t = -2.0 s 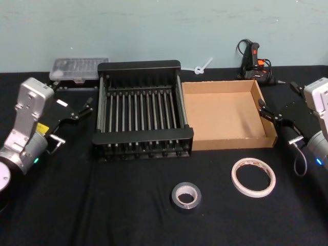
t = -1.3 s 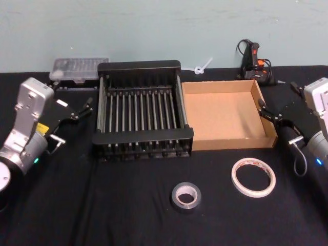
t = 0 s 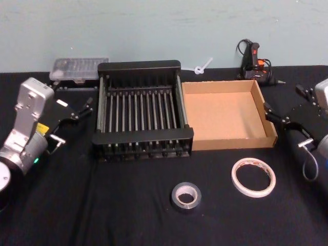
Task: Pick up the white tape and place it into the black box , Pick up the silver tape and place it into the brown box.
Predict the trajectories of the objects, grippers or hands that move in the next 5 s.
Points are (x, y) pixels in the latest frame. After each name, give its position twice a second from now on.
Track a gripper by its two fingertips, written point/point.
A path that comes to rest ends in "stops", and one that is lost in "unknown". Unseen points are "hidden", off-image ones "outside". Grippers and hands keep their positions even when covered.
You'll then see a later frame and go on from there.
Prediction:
robot's right gripper: (266, 103)/(296, 88) (267, 121)/(297, 106) (262, 150)/(290, 135) (256, 166)/(282, 152) (252, 170)/(278, 157) (251, 172)/(277, 159) (251, 172)/(277, 159) (251, 172)/(277, 159) (256, 169)/(271, 161) (263, 166)/(267, 165) (264, 166)/(267, 165)

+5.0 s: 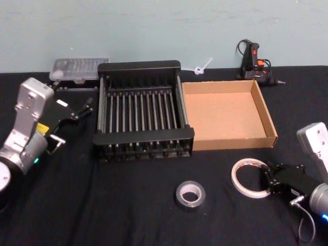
white tape roll: (253, 178) (252, 176) (253, 154) (237, 133) (220, 112) (198, 102) (175, 100) (165, 101) (164, 106) (162, 121) (162, 124)
robot's right gripper: (264, 166)/(267, 165) (263, 163)/(266, 162) (265, 141)/(268, 140) (257, 117)/(260, 115) (235, 97)/(238, 96) (209, 90)/(212, 88) (182, 87)/(185, 85) (173, 87)/(175, 85) (173, 87)/(176, 85) (167, 90)/(180, 81) (162, 93)/(185, 77)

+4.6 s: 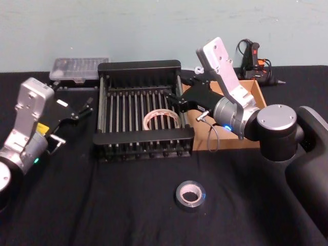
robot's right gripper: (166, 90)/(181, 80) (162, 93)/(186, 77) (175, 90)/(201, 75) (195, 119)/(220, 103) (189, 166)/(210, 146) (185, 185)/(205, 164) (186, 191)/(205, 169) (185, 192)/(205, 170) (187, 190)/(203, 171) (192, 184)/(199, 176) (195, 182)/(198, 178)

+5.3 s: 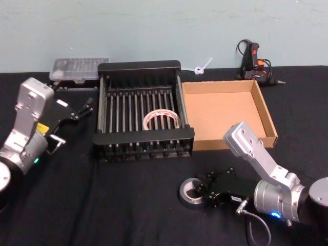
silver tape roll: (194, 193) (200, 173) (210, 148) (223, 120) (227, 114) (228, 119) (228, 124) stops
robot's right gripper: (195, 182)/(198, 178) (198, 171)/(202, 167) (219, 127)/(223, 124) (229, 106)/(234, 104) (233, 104)/(238, 103) (231, 105)/(238, 102) (224, 108)/(244, 99) (221, 109)/(247, 98) (237, 90)/(269, 80) (251, 100)/(283, 91) (251, 99)/(284, 92)

